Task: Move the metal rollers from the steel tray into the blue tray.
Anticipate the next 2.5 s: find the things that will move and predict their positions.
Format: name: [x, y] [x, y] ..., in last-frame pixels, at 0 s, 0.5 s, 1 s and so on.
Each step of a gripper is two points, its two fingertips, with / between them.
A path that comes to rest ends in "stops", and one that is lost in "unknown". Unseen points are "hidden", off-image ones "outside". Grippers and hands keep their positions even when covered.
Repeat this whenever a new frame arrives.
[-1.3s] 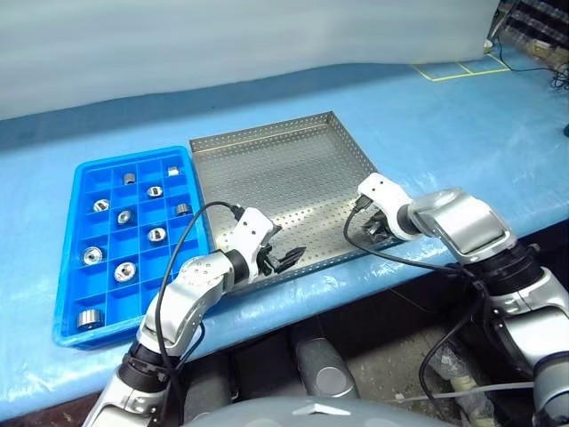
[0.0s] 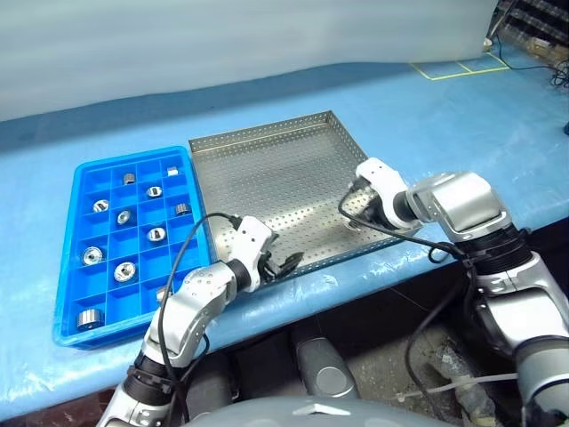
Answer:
metal roller: [355, 222] [258, 218] [208, 232] [217, 239] [221, 241] [214, 244]
left gripper: [303, 254]/[278, 235] [213, 224]/[185, 209] [177, 233]/[150, 220] [182, 230]/[155, 216] [238, 211]/[211, 192] [260, 213]/[235, 189]
right gripper: [349, 225]/[360, 215] [252, 223]/[262, 211] [202, 237]/[211, 225] [198, 240]/[216, 221] [270, 190]/[295, 164] [307, 208]/[330, 185]

